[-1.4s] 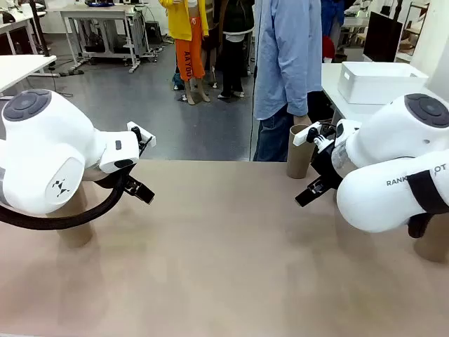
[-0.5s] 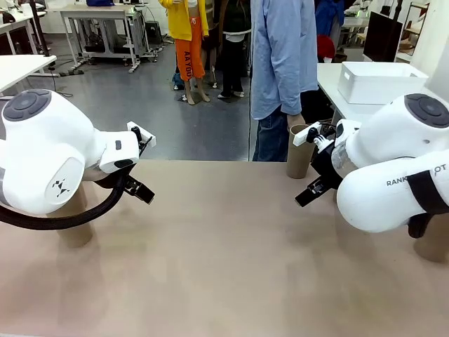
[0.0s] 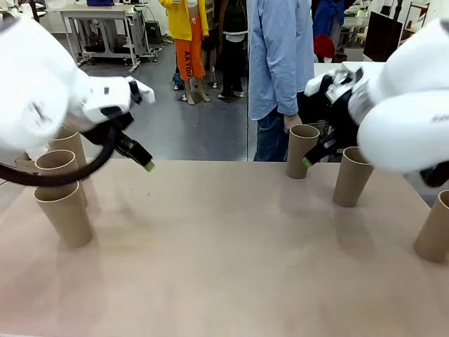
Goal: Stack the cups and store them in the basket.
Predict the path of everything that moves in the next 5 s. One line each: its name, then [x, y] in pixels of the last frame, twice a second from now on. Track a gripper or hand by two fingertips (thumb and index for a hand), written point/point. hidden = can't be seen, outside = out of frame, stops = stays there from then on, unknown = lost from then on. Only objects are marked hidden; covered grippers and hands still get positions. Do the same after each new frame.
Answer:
hand on the left: [300, 130]/[296, 133] [300, 130]/[296, 133] [300, 129]/[295, 133] [299, 130]/[295, 133] [298, 130]/[294, 134] [282, 127]/[278, 130] [259, 134]/[254, 136] [221, 146]/[215, 147] [192, 155]/[186, 155] [191, 157]/[186, 158] [194, 158]/[189, 159]
hand on the right: outside outside outside outside outside outside [293, 119]/[295, 120] [287, 133]/[290, 134] [281, 149]/[285, 150] [280, 155]/[284, 155] [281, 157]/[285, 158]
robot's left gripper: [151, 169]/[129, 154] [85, 156]/[81, 137] [8, 171]/[21, 144] [14, 172]/[29, 144] [25, 163]/[38, 134] stops
robot's right gripper: [332, 149]/[306, 164] [404, 128]/[387, 145] outside outside outside stops

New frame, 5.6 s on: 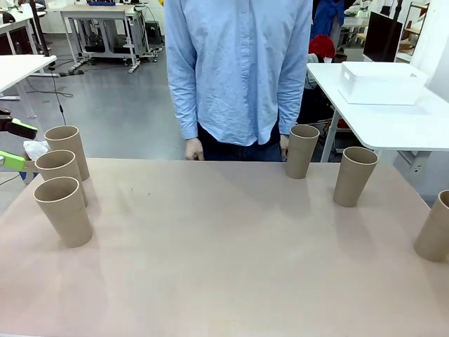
hand on the right: [283, 157]/[287, 159] [280, 158]/[284, 159] [276, 160]/[281, 160] stops
robot's left gripper: [25, 163]/[37, 135] [24, 162]/[36, 134] [12, 118]/[31, 100] outside outside outside/[15, 100] [18, 128]/[33, 117] [22, 133]/[35, 120] [37, 149]/[48, 135] [39, 150]/[49, 136] [42, 156]/[52, 143]

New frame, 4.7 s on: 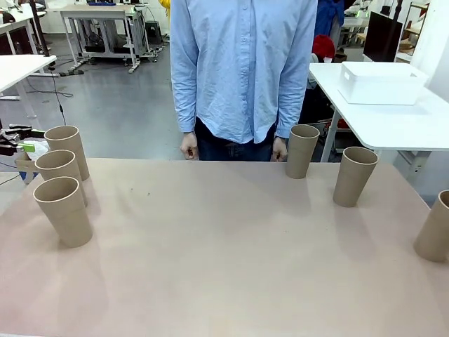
robot's left gripper: [39, 150]/[50, 137] [47, 160]/[57, 147] [57, 163]/[65, 150] [57, 165]/[65, 151] [52, 165]/[62, 152] [50, 165]/[61, 152] [50, 165]/[62, 151] stops
robot's right gripper: outside outside [448, 206]/outside [448, 207]/outside [447, 206]/outside [442, 204]/outside [438, 207]/outside [439, 216]/outside [432, 217]/outside [431, 212]/outside [430, 214]/outside

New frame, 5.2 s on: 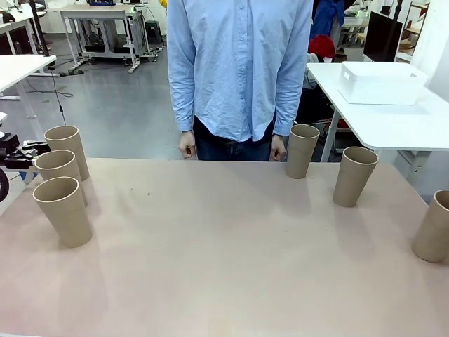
robot's left gripper: [54, 162]/[65, 150] [55, 162]/[67, 150] [61, 163]/[72, 151] [64, 165]/[76, 152] [69, 166]/[81, 154] [73, 167]/[85, 155] [77, 166]/[88, 154] [80, 166]/[90, 153] [82, 166]/[92, 153] [85, 164]/[93, 155] [82, 161]/[89, 152]
robot's right gripper: [430, 215]/outside [430, 216]/outside [428, 216]/outside [423, 218]/outside [417, 218]/outside [412, 218]/[447, 243] [408, 221]/[443, 247] [408, 222]/[443, 248] [411, 222]/[446, 247] [414, 225]/[438, 244] [417, 226]/[440, 243]

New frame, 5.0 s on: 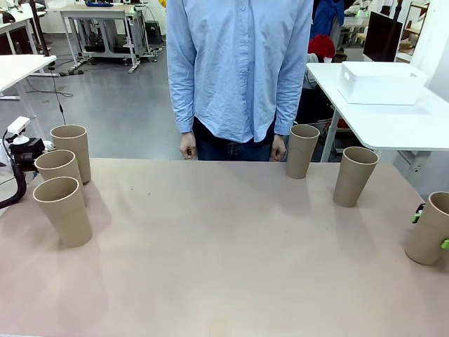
tan cup: [72, 154] [71, 154] [30, 108] [18, 88] [32, 101] [47, 115] [61, 128] [85, 138] [108, 147] [107, 154] [104, 162]
tan cup: [434, 228] [437, 230] [448, 180] [448, 170] [434, 165] [420, 160] [407, 154] [380, 153] [352, 152] [346, 162] [350, 166]
robot's left gripper: [82, 161]/[89, 152] [76, 159]/[86, 148] [39, 118]/[50, 105] [24, 98]/[38, 86] [48, 123]/[62, 111] [48, 119]/[61, 106] [74, 138]/[85, 122] [100, 150]/[107, 131] [122, 161]/[128, 142] [121, 167]/[128, 148] [115, 177]/[124, 157]
robot's right gripper: [417, 226]/[440, 243] [418, 218]/[447, 240] [437, 167]/outside [438, 157]/outside [428, 163]/outside [424, 162]/[445, 185] [381, 148]/[393, 170] [356, 137]/[363, 156] [329, 147]/[335, 164] [321, 158]/[326, 175] [331, 159]/[338, 177]

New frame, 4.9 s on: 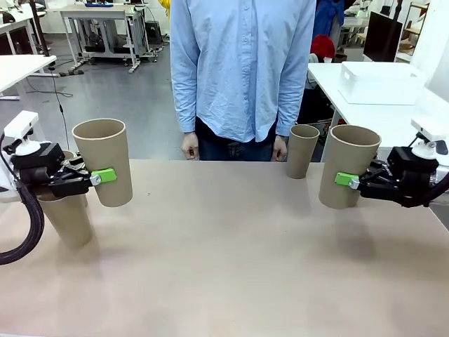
tan cup: [105, 161] [102, 162] [97, 152] stops
tan cup: [348, 166] [356, 166] stops
tan cup: [63, 180] [63, 180] [63, 180] [63, 180] [63, 180] [63, 180] [63, 180] [63, 180] [62, 130] [52, 58] [60, 29]
tan cup: [354, 176] hidden hidden hidden hidden hidden hidden hidden hidden [381, 68] [380, 74]
hand on the left: [196, 157]/[192, 157] [196, 157]/[191, 157] [194, 157]/[189, 157] [195, 157]/[190, 157] [195, 157]/[191, 157] [187, 156]/[181, 157] [105, 127]/[88, 128] [79, 149]/[54, 144] [78, 114]/[43, 106] [76, 51]/[40, 44] [89, 20]/[56, 0]
hand on the right: [273, 159]/[278, 159] [273, 159]/[278, 159] [272, 159]/[277, 159] [272, 159]/[277, 159] [273, 159]/[278, 159] [283, 157]/[289, 158] [359, 129]/[379, 139] [354, 145]/[373, 152] [363, 95]/[389, 105] [367, 43]/[411, 42] [353, 49]/[405, 22]
robot's left gripper: [116, 175]/[125, 156] [113, 175]/[123, 155] [109, 166]/[119, 145] stops
robot's right gripper: [328, 159]/[335, 177] [334, 160]/[343, 178] stops

